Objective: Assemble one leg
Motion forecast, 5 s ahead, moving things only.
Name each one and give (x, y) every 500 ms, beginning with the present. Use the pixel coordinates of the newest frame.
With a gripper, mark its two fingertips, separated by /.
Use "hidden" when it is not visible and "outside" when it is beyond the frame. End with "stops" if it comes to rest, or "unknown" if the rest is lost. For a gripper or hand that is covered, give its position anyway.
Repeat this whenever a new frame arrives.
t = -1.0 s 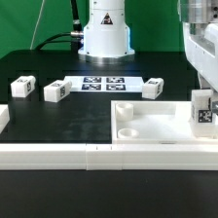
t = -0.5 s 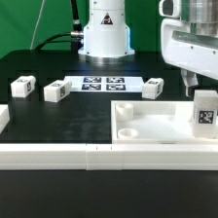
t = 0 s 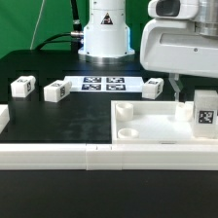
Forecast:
gripper: (187, 102)/outside (184, 105)/outside (197, 105)/(216, 105) (196, 104)/(216, 108) (199, 103)/(211, 110) (203, 102)/(207, 110) (202, 102)/(207, 112) (193, 99)/outside (189, 102)/outside (184, 105)/outside (196, 106)/(216, 108)

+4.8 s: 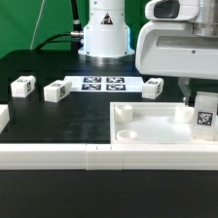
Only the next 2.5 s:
gripper: (192, 105)/outside (196, 106)/(216, 108) (198, 105)/(215, 110) (203, 104)/(209, 111) (206, 104)/(206, 111) (209, 101)/(209, 116)

